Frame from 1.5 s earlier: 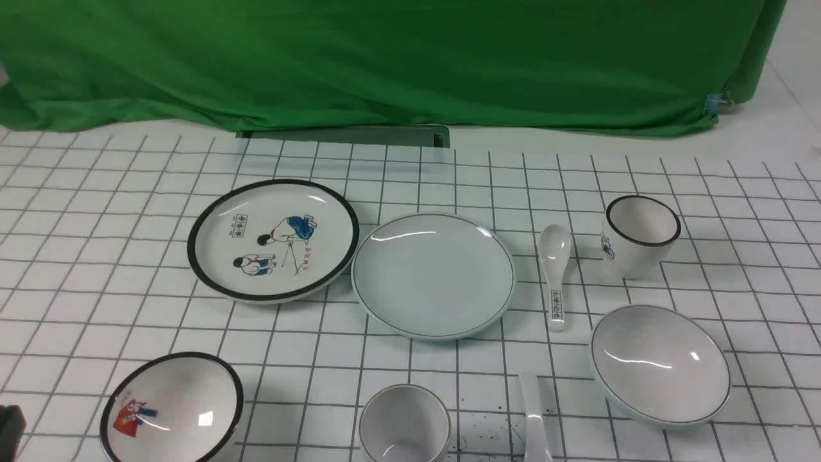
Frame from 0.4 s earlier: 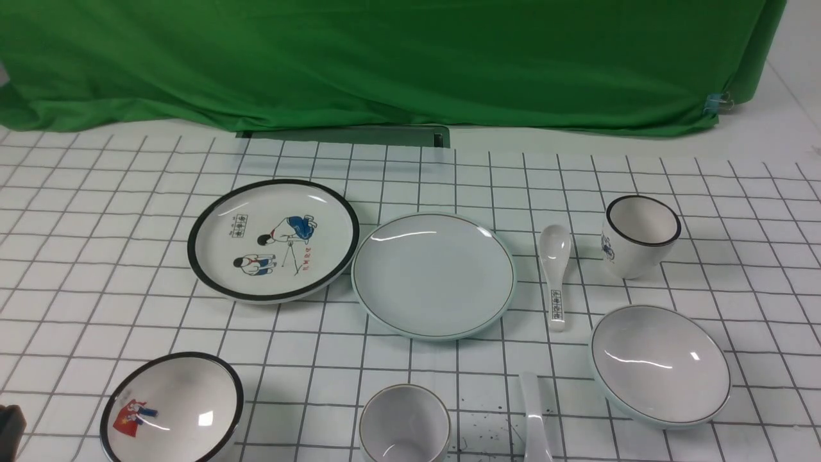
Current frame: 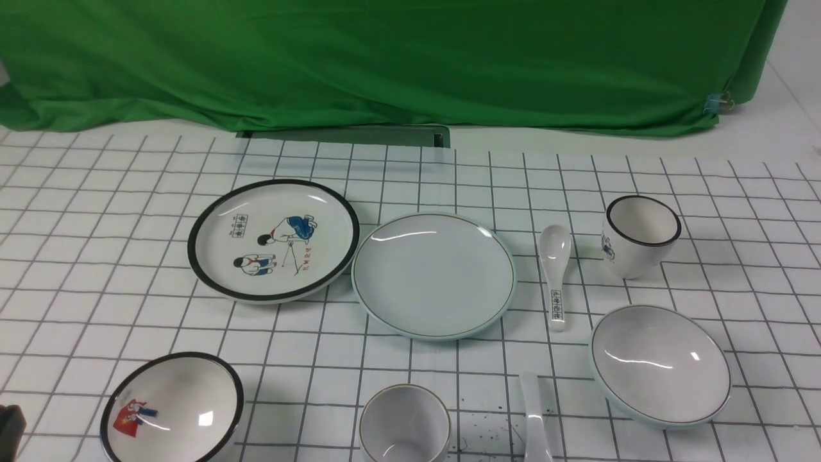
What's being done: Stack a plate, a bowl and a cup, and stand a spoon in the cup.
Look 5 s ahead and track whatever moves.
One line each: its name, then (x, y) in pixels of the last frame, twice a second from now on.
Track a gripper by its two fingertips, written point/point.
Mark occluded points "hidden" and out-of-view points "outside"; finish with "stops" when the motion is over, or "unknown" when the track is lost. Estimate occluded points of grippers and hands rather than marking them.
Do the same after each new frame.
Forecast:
pale blue bowl: (661, 366) (661, 366) (661, 366) (661, 366) (661, 366) (661, 366) (623, 329) (528, 238) (455, 232) (439, 252) (427, 258)
robot's left gripper: (8, 419)/(10, 419) (8, 414)/(10, 414) (15, 384)/(15, 383) outside (116, 303)/(119, 305) (266, 309)/(269, 311) (268, 307)/(271, 309) (272, 289)/(274, 291) (272, 289)/(274, 291) (276, 285)/(279, 287) (301, 304)/(322, 321)
robot's right gripper: outside outside outside outside outside (714, 363)/(770, 352) (689, 348)/(701, 346) (589, 209)/(596, 207) (489, 223)/(495, 222) (464, 235)/(482, 232) (528, 212)/(553, 198)

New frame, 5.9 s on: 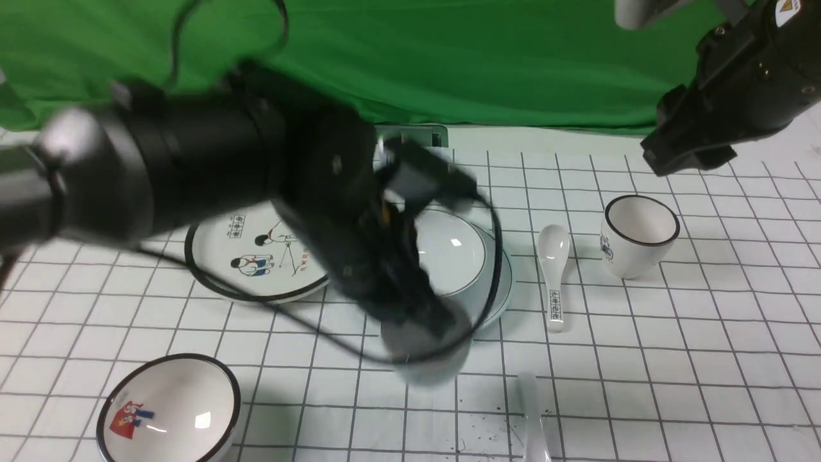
pale blue cup: (427, 343) (419, 219) (431, 243) stops
plain white spoon: (535, 427) (535, 427) (535, 427) (535, 427) (535, 427) (535, 427) (551, 418) (469, 184) (428, 165) (419, 196) (419, 203)
robot's left gripper: (401, 312)/(403, 315) (403, 197)/(405, 198) (406, 213)/(419, 219) (338, 53)/(379, 73) (252, 138)/(252, 139) (210, 187)/(210, 188) (211, 183)/(212, 184) (118, 277)/(119, 278) (71, 375)/(72, 376) stops
robot's right gripper: (654, 161)/(685, 139) (649, 157)/(681, 136) (649, 157)/(681, 136) (658, 227)/(689, 205) (529, 348)/(560, 332) (514, 405)/(558, 390) (513, 397)/(528, 391) (444, 94)/(462, 89) (395, 129)/(410, 120) (397, 150)/(417, 139) (462, 82)/(471, 78)

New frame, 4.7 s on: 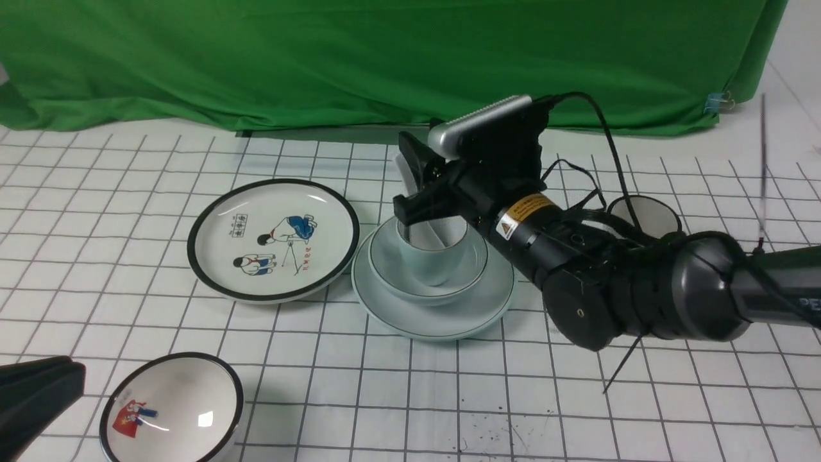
robot's left gripper: (71, 376)/(72, 377) (72, 376)/(73, 377) (72, 376)/(73, 377) (71, 376)/(72, 377) (71, 376)/(72, 377) (71, 375)/(72, 376) (71, 375)/(72, 376) (71, 375)/(72, 376) (80, 362)/(81, 362) outside (2, 420)/(4, 420)
robot's right gripper: (405, 138)/(435, 126) (550, 80)/(551, 79) (711, 126)/(714, 124) (750, 156)/(750, 155) outside outside outside outside outside stops

